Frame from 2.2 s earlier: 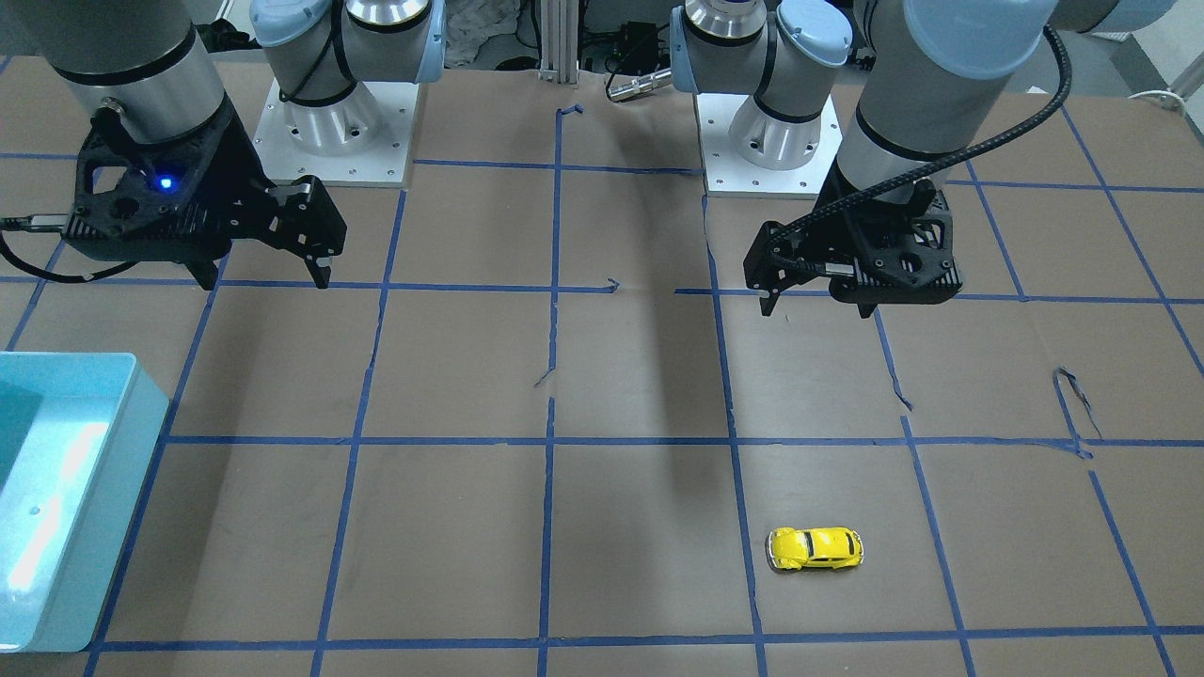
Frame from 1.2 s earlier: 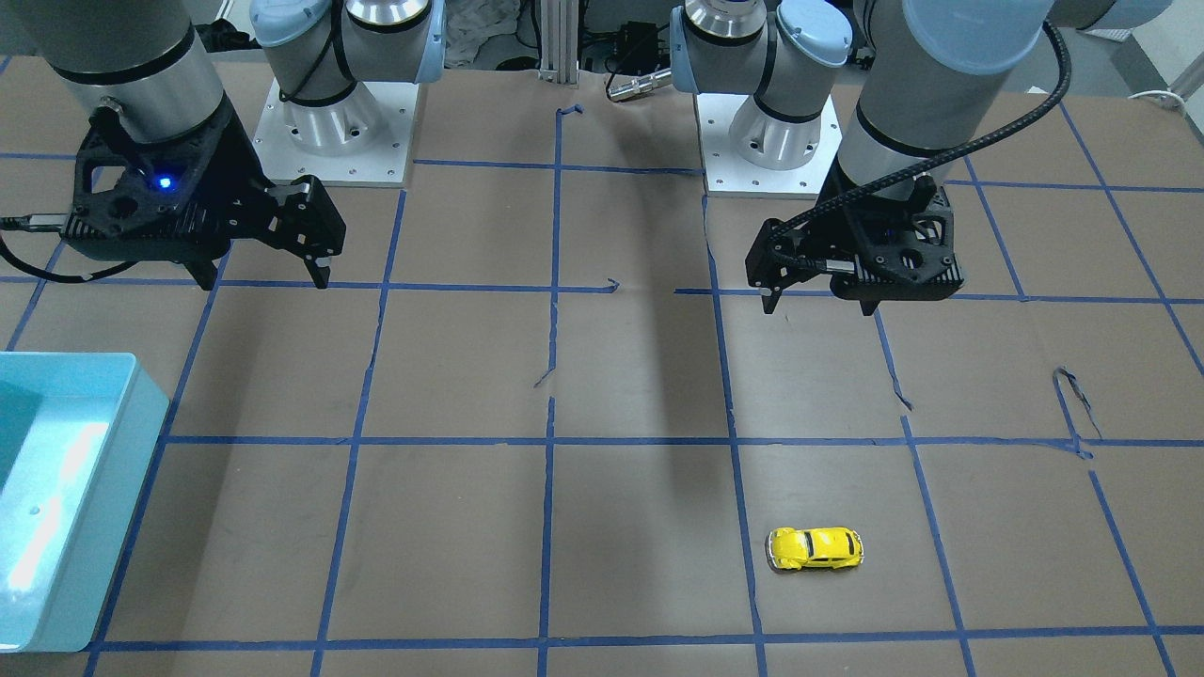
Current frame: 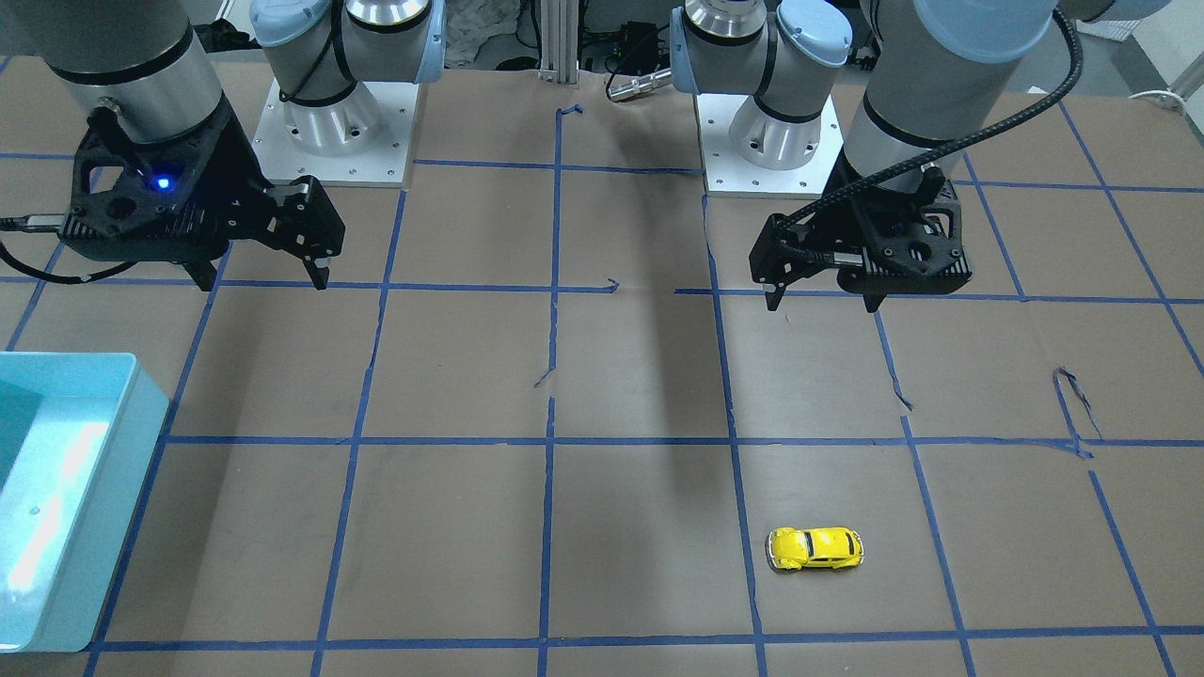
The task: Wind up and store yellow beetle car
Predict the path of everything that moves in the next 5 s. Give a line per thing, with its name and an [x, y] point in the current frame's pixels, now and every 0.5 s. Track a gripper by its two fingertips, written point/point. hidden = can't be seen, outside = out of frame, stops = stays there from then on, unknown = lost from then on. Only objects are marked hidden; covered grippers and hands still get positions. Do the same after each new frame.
robot's left gripper: [848, 304]/[764, 301] [844, 302]/[762, 299] [841, 306]/[760, 305] [847, 344]/[773, 363] [832, 368]/[792, 423] [809, 405]/[797, 472] [786, 442]/[787, 511] [781, 470]/[783, 537] [784, 480]/[790, 547] [786, 484]/[792, 549] [784, 494]/[790, 545]

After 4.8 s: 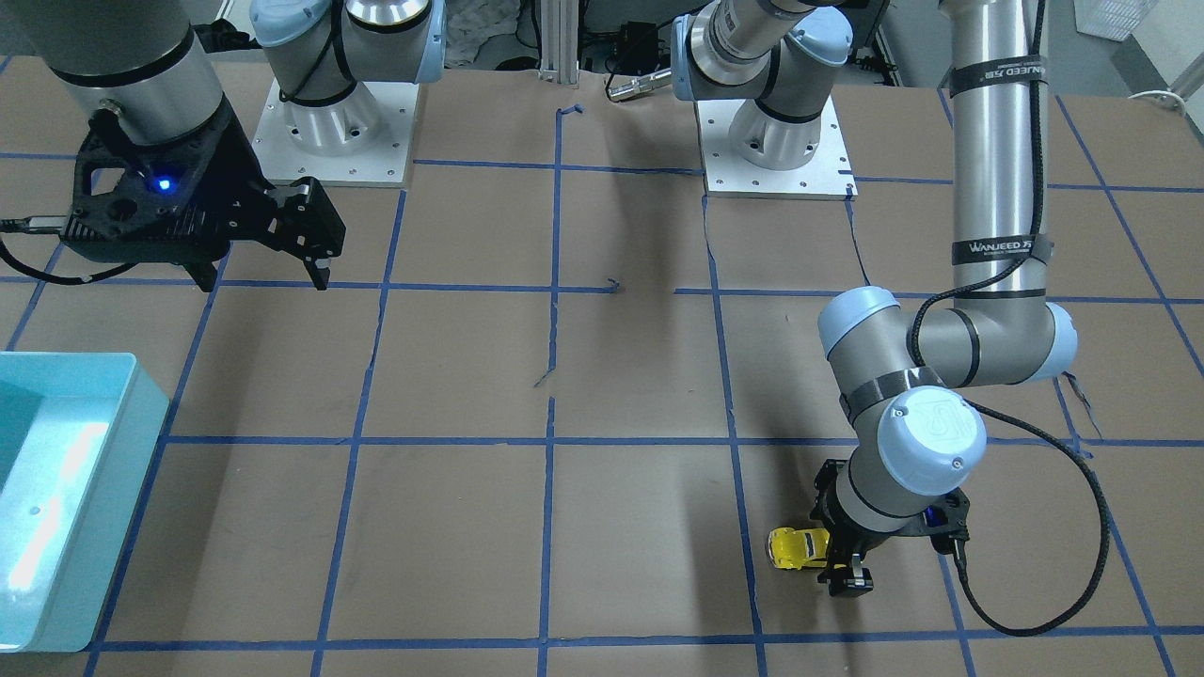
yellow beetle toy car: [815, 547] [806, 553] [781, 549] [745, 540] [718, 532] [737, 534] [761, 536] [801, 536] [842, 534] [885, 528] [924, 523]
robot's left gripper: [785, 486]/[792, 548] [778, 509]/[782, 541] [735, 502]/[740, 534] [684, 491]/[688, 524] [694, 486]/[696, 518] [719, 489]/[720, 521] [741, 491]/[743, 523] [775, 491]/[778, 522] [809, 489]/[812, 520] [843, 484]/[846, 515] [885, 480]/[888, 510]

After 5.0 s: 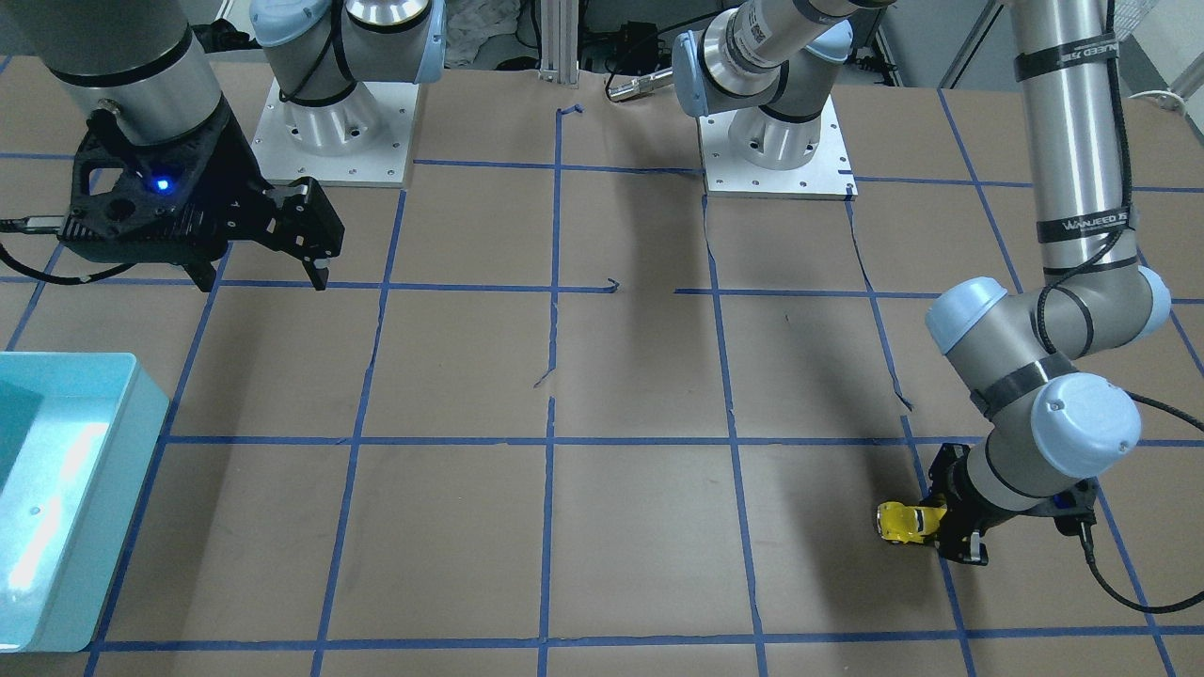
yellow beetle toy car: [924, 523] [930, 527] [936, 530] [939, 532] [938, 532] [910, 533] [824, 534] [750, 536] [759, 538] [769, 540] [780, 541]
robot's left gripper: [882, 480]/[884, 510] [905, 479]/[912, 526] [907, 470]/[917, 535] [898, 468]/[905, 528] [892, 473]/[898, 525] [885, 491]/[889, 521] [786, 496]/[791, 528] [715, 490]/[720, 522] [710, 487]/[715, 519] [726, 489]/[730, 521] [751, 495]/[754, 527]

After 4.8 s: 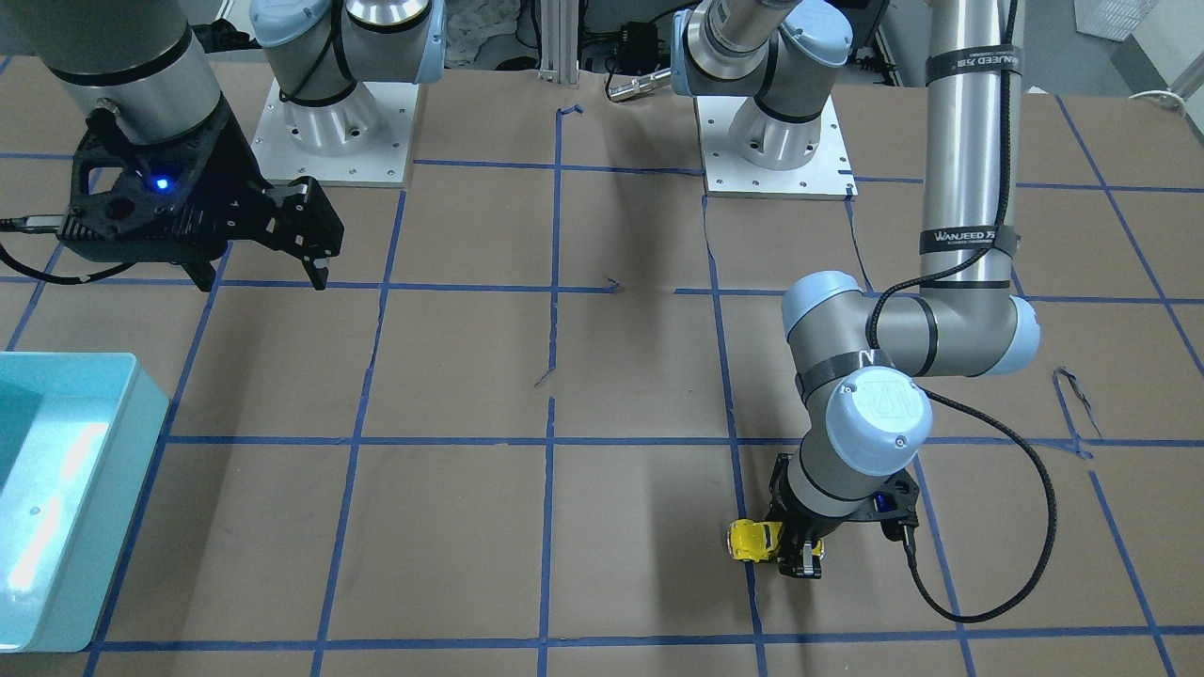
yellow beetle toy car: [775, 542] [788, 541] [802, 540] [833, 539] [864, 538] [894, 538] [897, 536] [790, 536] [594, 537] [203, 541] [175, 543]
robot's left gripper: [743, 494]/[746, 526] [759, 493]/[762, 525] [779, 493]/[782, 525] [812, 492]/[814, 523] [837, 492]/[841, 523] [858, 492]/[863, 523] [868, 484]/[878, 532] [874, 485]/[883, 538] [921, 476]/[895, 534] [975, 429]/[911, 465] [933, 367]/[855, 384]

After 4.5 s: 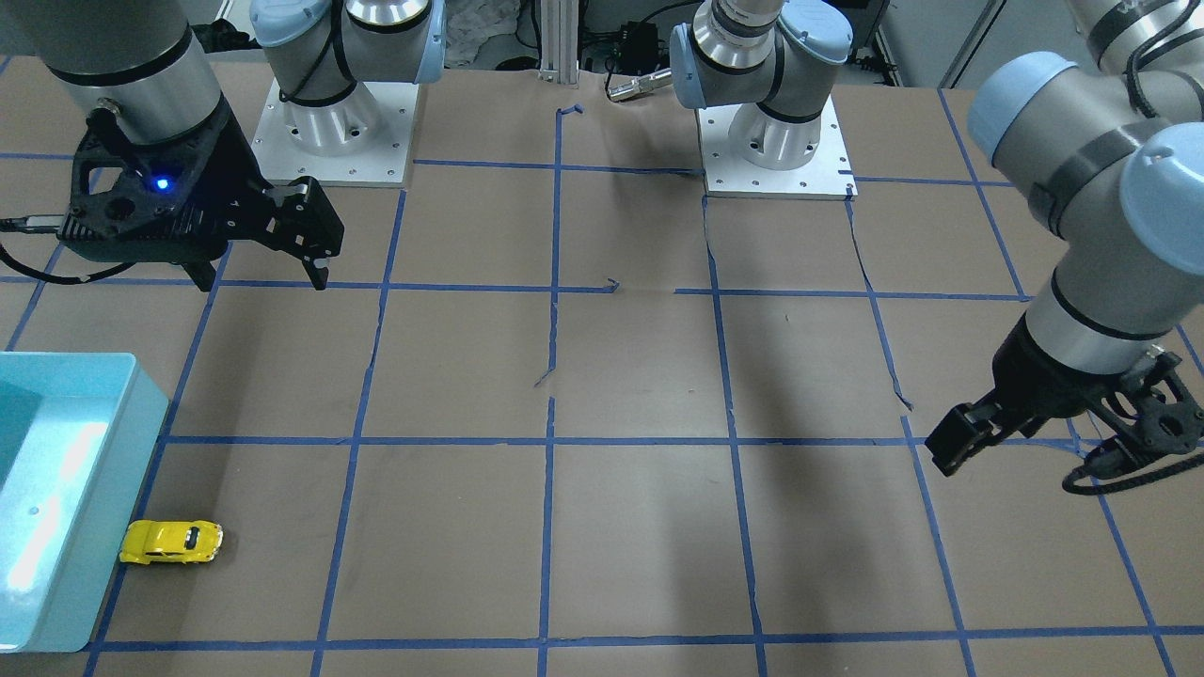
yellow beetle toy car: [171, 542] [175, 543] [179, 544] [182, 545] [183, 545] [183, 545] [182, 544] [179, 538] [176, 532] [136, 511] [53, 473]
robot's left gripper: [976, 423]/[910, 457] [926, 364]/[847, 379] [873, 316]/[789, 322] [857, 290]/[774, 291] [872, 283]/[788, 272] [877, 268]/[793, 256] stops
robot's right gripper: [316, 277]/[207, 275] [314, 276]/[203, 274] [318, 276]/[208, 276] [275, 316]/[169, 348] [230, 432]/[162, 508] [179, 476]/[144, 559] [181, 471]/[160, 549] [169, 469]/[149, 543] [168, 481]/[157, 523] [150, 462]/[136, 496] [79, 417]/[59, 453]

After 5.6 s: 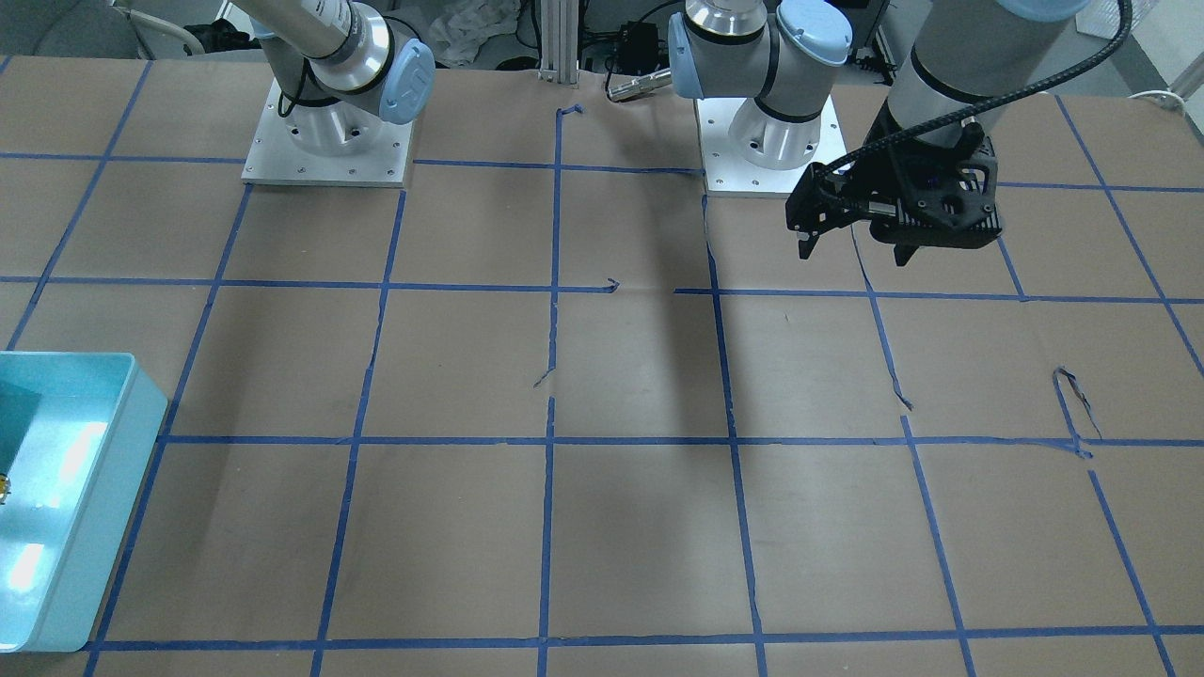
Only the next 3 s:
yellow beetle toy car: [0, 489] [9, 501] [19, 513] stops
robot's right gripper: outside outside outside [68, 391]/outside [306, 360]/[198, 393] [349, 253]/[237, 260] [348, 251]/[238, 254]

